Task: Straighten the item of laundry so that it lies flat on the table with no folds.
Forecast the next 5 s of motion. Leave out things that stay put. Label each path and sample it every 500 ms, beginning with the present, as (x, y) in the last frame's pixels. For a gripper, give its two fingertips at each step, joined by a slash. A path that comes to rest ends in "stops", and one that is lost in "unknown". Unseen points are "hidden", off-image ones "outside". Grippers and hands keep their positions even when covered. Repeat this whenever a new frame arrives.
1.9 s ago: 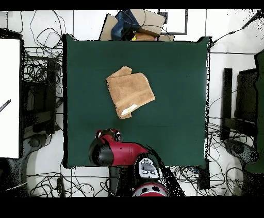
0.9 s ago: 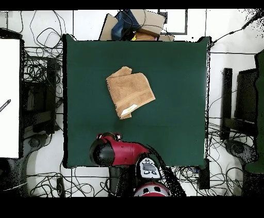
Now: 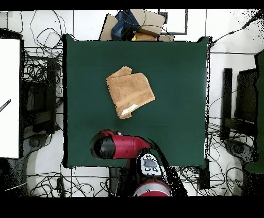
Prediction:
gripper: (111, 132)/(111, 132) (111, 128)/(111, 128) (112, 126)/(112, 126) (112, 119)/(112, 119) (117, 111)/(117, 111) (120, 107)/(120, 107) (121, 106)/(121, 106) (121, 109)/(121, 109) (123, 108)/(123, 108) (123, 103)/(123, 103) (121, 102)/(121, 102)

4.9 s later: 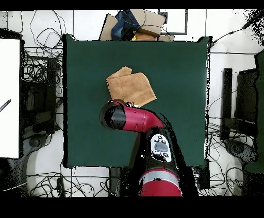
gripper: (121, 102)/(121, 102) (121, 104)/(121, 104) (124, 101)/(124, 101) (127, 97)/(127, 97) (131, 94)/(131, 94) (137, 96)/(137, 96) (132, 98)/(132, 98) (130, 98)/(130, 98) (133, 95)/(133, 95) (139, 89)/(139, 89) (139, 88)/(139, 88)

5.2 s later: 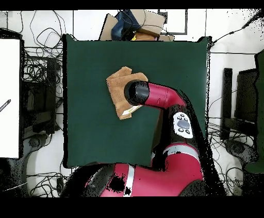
gripper: (137, 88)/(137, 88) (134, 90)/(134, 90) (132, 92)/(132, 92) (132, 93)/(132, 93) (132, 92)/(132, 92) (135, 94)/(135, 94) (141, 100)/(141, 100) (136, 103)/(136, 103) (134, 102)/(134, 102) (138, 103)/(138, 103) (138, 103)/(138, 103)

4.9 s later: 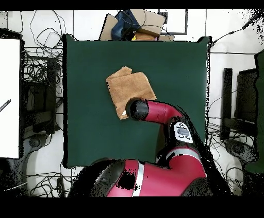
gripper: (138, 103)/(138, 103) (138, 103)/(138, 103) (139, 103)/(139, 103) (137, 103)/(144, 104) (137, 103)/(145, 104) (138, 102)/(145, 103) (138, 100)/(145, 101) (138, 100)/(145, 100) (139, 99)/(143, 100) (141, 99)/(141, 99) (141, 99)/(141, 99)

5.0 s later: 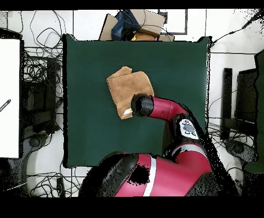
tan towel: (130, 90) (130, 90) (129, 91) (129, 91) (128, 92) (128, 92) (128, 94) (128, 96) (128, 97) (129, 98) (132, 100)
gripper: (141, 99)/(141, 99) (141, 98)/(141, 98) (140, 99)/(140, 99) (139, 100)/(139, 100) (137, 102)/(137, 102) (137, 104)/(137, 104) (136, 108)/(136, 108) (134, 113)/(134, 113) (133, 115)/(133, 115) (133, 116)/(133, 116) (136, 118)/(136, 118)

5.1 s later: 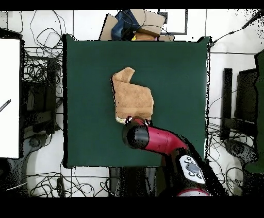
tan towel: (132, 100) (135, 101) (138, 102) (139, 103) (139, 104) (140, 103) (142, 103) (146, 105) (145, 105) (145, 106) (147, 107)
gripper: (137, 118)/(137, 118) (143, 117)/(143, 117) (148, 118)/(148, 118) (148, 120)/(148, 120) (147, 122)/(147, 122) (148, 120)/(148, 120) (152, 119)/(152, 119) (156, 122)/(156, 122) (156, 123)/(156, 123) (155, 124)/(155, 124) (158, 125)/(158, 125)

